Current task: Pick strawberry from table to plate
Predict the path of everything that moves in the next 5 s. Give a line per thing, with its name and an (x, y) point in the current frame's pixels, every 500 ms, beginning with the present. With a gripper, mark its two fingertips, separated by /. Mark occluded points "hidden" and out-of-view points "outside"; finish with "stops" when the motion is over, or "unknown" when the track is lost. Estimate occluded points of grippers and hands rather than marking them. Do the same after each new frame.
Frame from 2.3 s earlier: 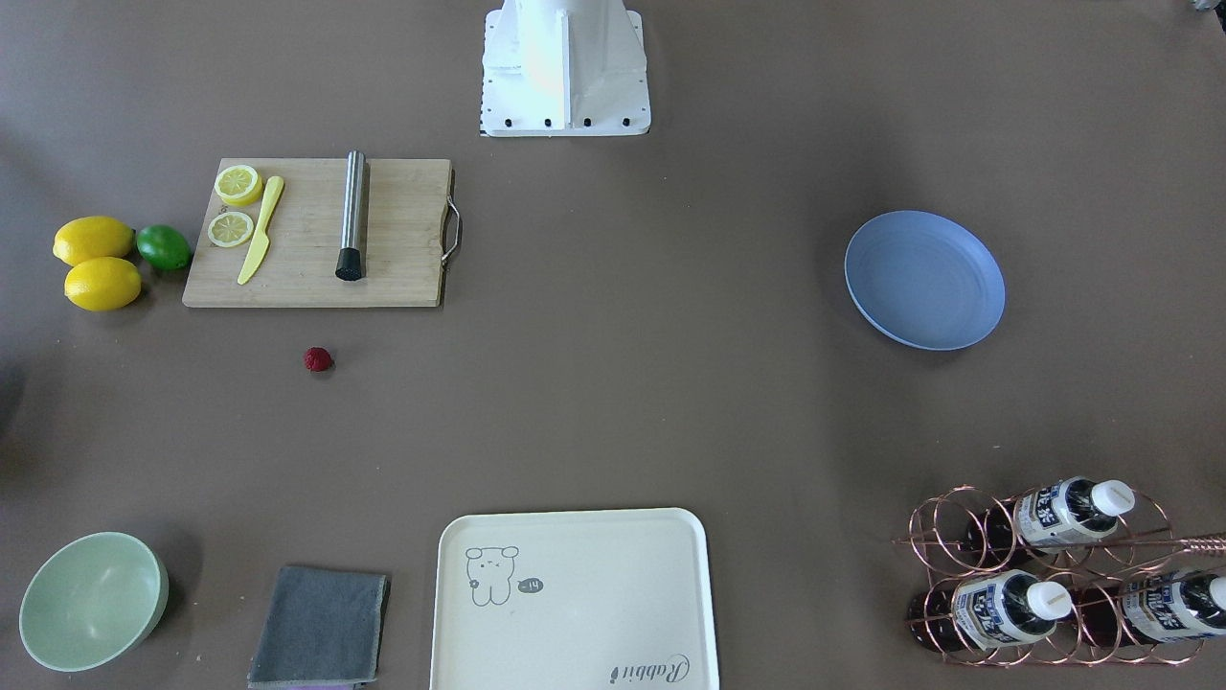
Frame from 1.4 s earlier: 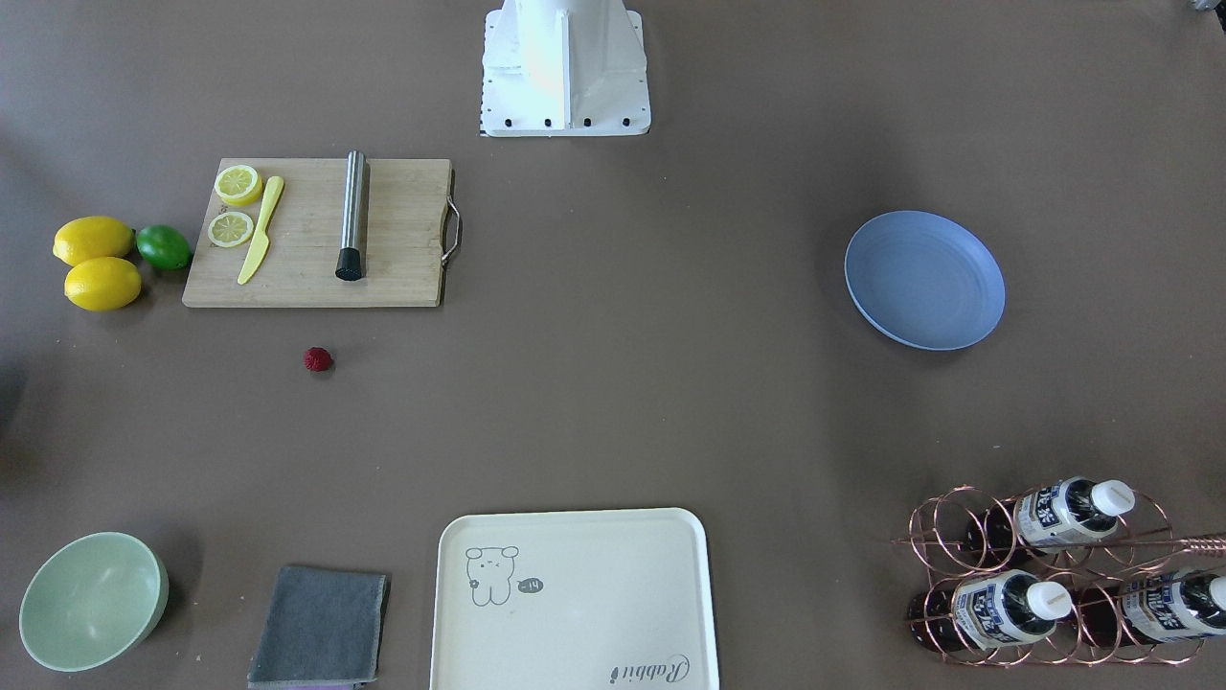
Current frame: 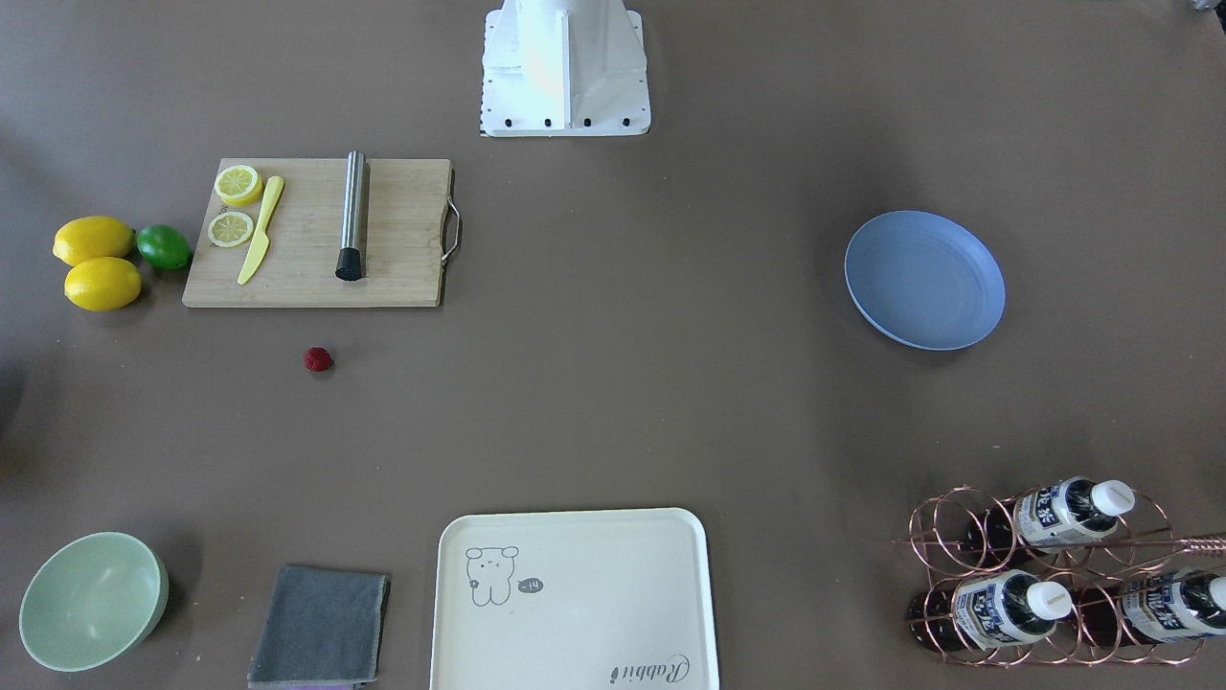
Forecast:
robot's left gripper: outside outside outside outside outside outside/(1159, 266) (1093, 286)/(1035, 280) (1034, 290)/(984, 282) (1018, 295)/(975, 288) (1004, 295)/(978, 291) (978, 282)/(973, 281)

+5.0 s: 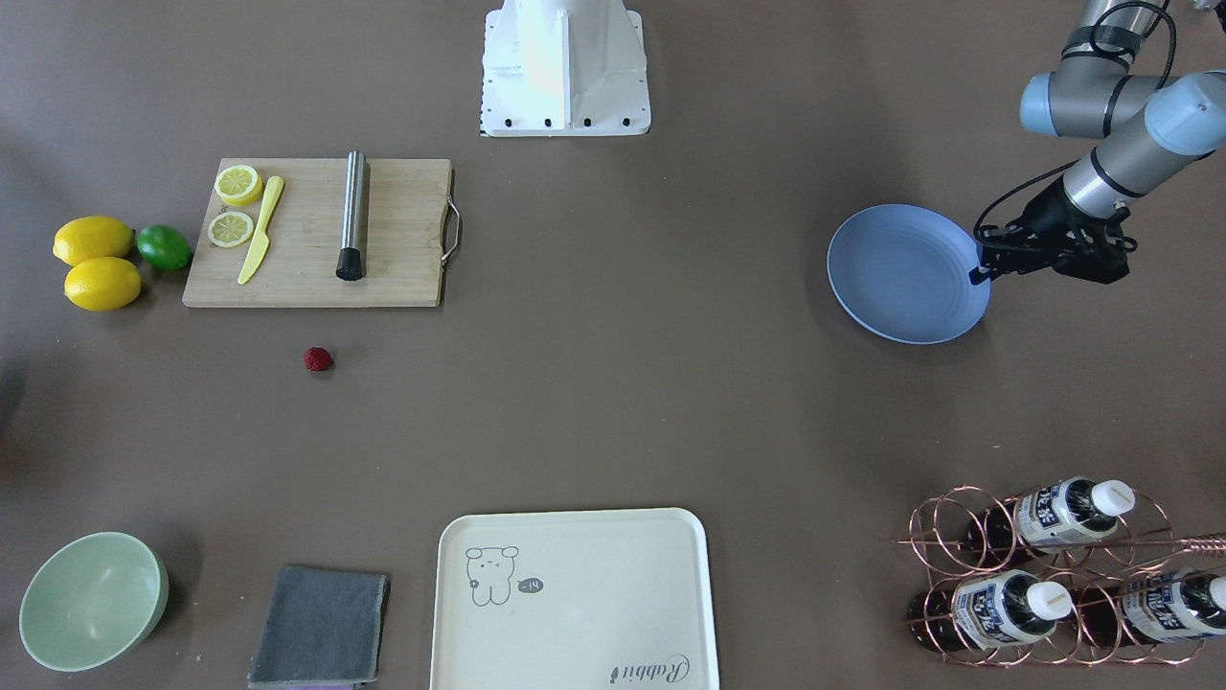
blue plate: (908, 274) (820, 278) (732, 282) (671, 281) (622, 277) (572, 273) stops
red strawberry: (318, 358) (318, 358) (318, 358) (318, 358) (318, 358) (318, 358) (318, 358) (318, 358) (320, 359) (325, 360) (380, 342)
robot's left gripper: (978, 282)/(973, 281) (933, 278)/(931, 278) (825, 274)/(822, 273) (717, 267)/(714, 267) (656, 260)/(653, 260) (638, 265)/(635, 265) (647, 273)/(641, 273) (670, 277)/(632, 277) (671, 278)/(632, 277) (672, 279)/(633, 278) (730, 285)/(689, 284)
robot's right gripper: outside outside outside (87, 338)/(7, 358) (163, 338)/(88, 358) (252, 339)/(180, 357) (318, 345)/(250, 362) (340, 346)/(275, 362) (336, 352)/(287, 364) (332, 357)/(308, 363) (378, 348)/(354, 353)

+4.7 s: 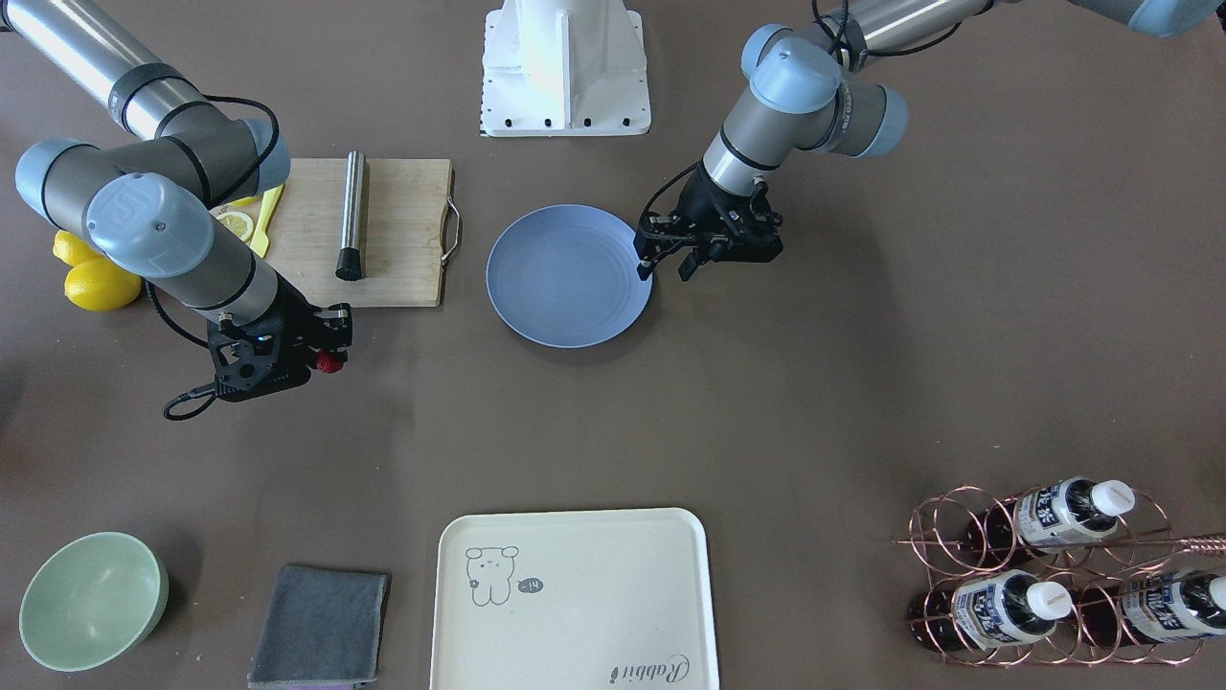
red strawberry: (328, 360) (419, 328) (493, 301) (522, 287) (551, 272) stops
robot's left gripper: (681, 278)/(643, 277) (790, 297)/(746, 294) (942, 312)/(894, 306) (1031, 307)/(978, 299) (1040, 306)/(987, 297) (1040, 304)/(986, 294) (1038, 302)/(984, 293) (1050, 304)/(996, 296) (1160, 301)/(1100, 293) outside/(1198, 261) outside
robot's right gripper: (344, 357)/(321, 363) (424, 332)/(401, 337) (521, 295)/(497, 299) (559, 273)/(537, 276) (575, 269)/(553, 271) (573, 269)/(552, 272) (580, 268)/(547, 272) (552, 277)/(484, 282) (263, 331)/(185, 345) outside outside

